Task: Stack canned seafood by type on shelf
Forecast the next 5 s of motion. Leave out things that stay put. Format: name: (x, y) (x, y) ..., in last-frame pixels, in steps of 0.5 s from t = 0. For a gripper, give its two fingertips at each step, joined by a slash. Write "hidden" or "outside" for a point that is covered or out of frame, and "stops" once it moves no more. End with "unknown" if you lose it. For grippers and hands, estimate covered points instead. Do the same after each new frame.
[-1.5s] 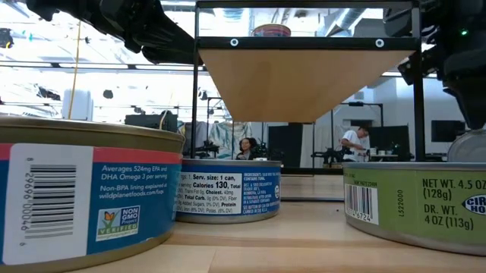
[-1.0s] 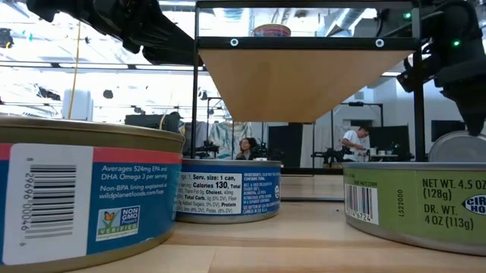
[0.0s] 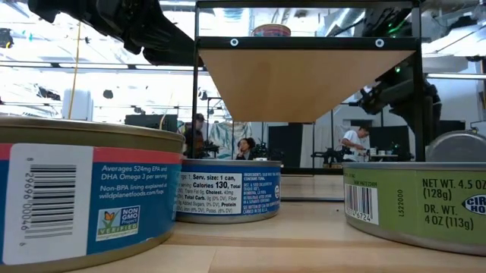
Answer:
silver can with white label: (458, 159) (471, 160) (483, 161) (484, 161) (445, 118) (404, 75) hidden (287, 21) (287, 29) stops
robot's left gripper: (204, 63)/(201, 54) (203, 64)/(200, 55) (204, 64)/(201, 54) (204, 62)/(202, 52) (208, 54)/(205, 44) (208, 55)/(205, 44) (211, 33)/(206, 21) (212, 17)/(207, 8) (213, 16)/(207, 3) (212, 17)/(207, 4) (210, 25)/(204, 13)
robot's right gripper: (429, 144)/(436, 142) (459, 140)/(456, 139) outside outside (469, 120)/(462, 119) (401, 52)/(399, 62) outside/(343, 1) (298, 8)/(300, 31) (293, 10)/(299, 45) (289, 18)/(299, 50) (325, 20)/(327, 45)

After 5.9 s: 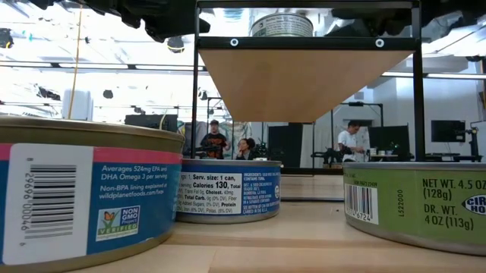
silver can with dark blue label: hidden hidden hidden hidden hidden hidden (121, 99) (180, 52) (232, 24) (251, 27) (251, 32)
robot's left gripper: (209, 28)/(203, 13) (167, 45)/(155, 24) (65, 119)/(54, 106) (46, 136)/(46, 143) (69, 157)/(72, 166) (97, 170)/(100, 175) (100, 159)/(101, 160) (192, 52)/(197, 42) (246, 29)/(249, 15) (262, 35)/(266, 21) (259, 44)/(264, 30)
robot's right gripper: (332, 15)/(324, 39) outside/(343, 14) outside outside outside outside stops

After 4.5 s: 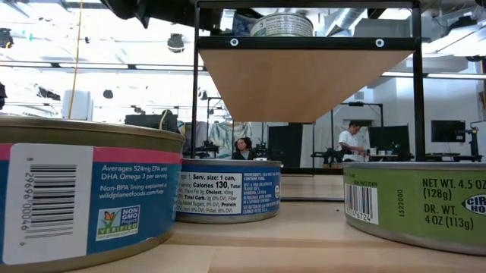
silver can with dark blue label: (251, 27) (251, 32) (252, 34) (253, 36) (253, 36) (254, 37) (255, 37) hidden hidden hidden hidden
robot's left gripper: (262, 35)/(266, 21) (259, 44)/(264, 30) (256, 47)/(263, 30) (256, 46)/(263, 28) (253, 51)/(262, 33) (251, 60)/(263, 36) (255, 49)/(261, 38) (268, 49)/(274, 34) (267, 54)/(276, 36) (265, 61)/(280, 31) (261, 66)/(281, 42)

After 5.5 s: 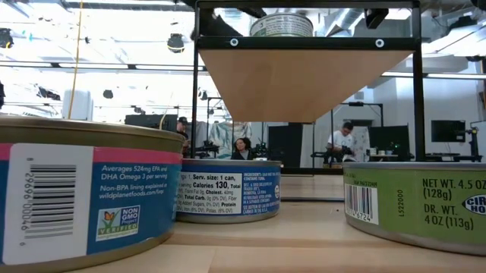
robot's left gripper: (249, 40)/(267, 20) (165, 50)/(163, 33) (10, 98)/outside outside (54, 137)/(29, 158) (110, 98)/(110, 111) (67, 93)/(89, 90) (62, 106)/(89, 105) (34, 135)/(64, 138) (31, 147)/(50, 148) (123, 95)/(129, 90)

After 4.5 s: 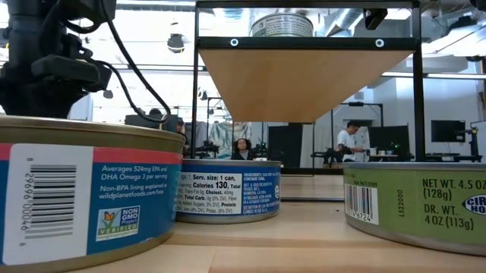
gold can with blue and pink label: hidden (133, 89) (193, 49) (252, 8) (267, 7) (270, 15) stops
robot's left gripper: (31, 147)/(50, 148) (123, 95)/(129, 90) (202, 23)/(207, 9) outside (267, 25)/(271, 7) (266, 24)/(271, 1) (264, 31)/(271, 2) (252, 24)/(257, 0) (190, 34)/(190, 18) (89, 84)/(79, 56) outside
robot's right gripper: outside outside outside/(326, 18) (331, 23)/(331, 39) (349, 9)/(347, 26) (349, 9)/(347, 25) (349, 8)/(347, 25) (349, 10)/(347, 26) (349, 17)/(348, 33) (350, 19)/(348, 36) (338, 21)/(337, 37)

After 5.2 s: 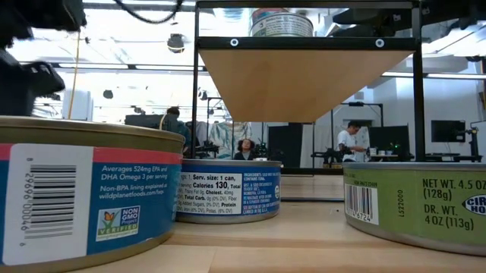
robot's left gripper: (16, 138)/outside (44, 163)/outside (51, 167)/(16, 157) (58, 159)/(24, 141) (39, 180)/(0, 175) (11, 187)/outside (18, 124)/outside (29, 85)/outside (2, 143)/outside (15, 171)/outside (13, 174)/(13, 174)

